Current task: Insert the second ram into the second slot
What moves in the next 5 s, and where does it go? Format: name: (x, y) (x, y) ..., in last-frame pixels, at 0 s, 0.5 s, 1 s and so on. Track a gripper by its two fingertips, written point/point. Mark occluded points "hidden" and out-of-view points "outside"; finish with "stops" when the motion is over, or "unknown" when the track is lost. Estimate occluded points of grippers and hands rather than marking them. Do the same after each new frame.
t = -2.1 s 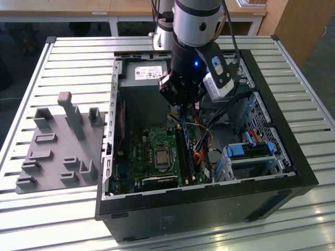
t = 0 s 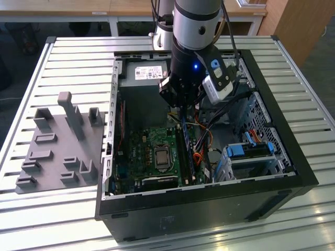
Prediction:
RAM stick: (185, 127) (185, 128) (184, 129) (184, 130) (184, 131) (184, 132) (184, 133) (184, 134) (183, 135) (183, 137) (183, 138)
black robot gripper: (181, 121)/(185, 121) (181, 122)/(185, 122) (181, 123)/(185, 123) (181, 124)/(185, 124) (181, 125)/(185, 125) (181, 126)/(185, 126) (180, 127)/(185, 127) (180, 128)/(184, 128) (180, 130)/(184, 130) (180, 131)/(184, 131) (180, 133)/(184, 133)

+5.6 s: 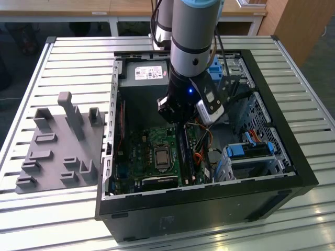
RAM stick: (183, 140) (183, 142) (183, 143) (184, 145) (184, 146) stops
black robot gripper: (180, 135)/(183, 135) (180, 137)/(184, 137) (180, 139)/(184, 139) (181, 141)/(185, 141) (181, 142)/(185, 142) stops

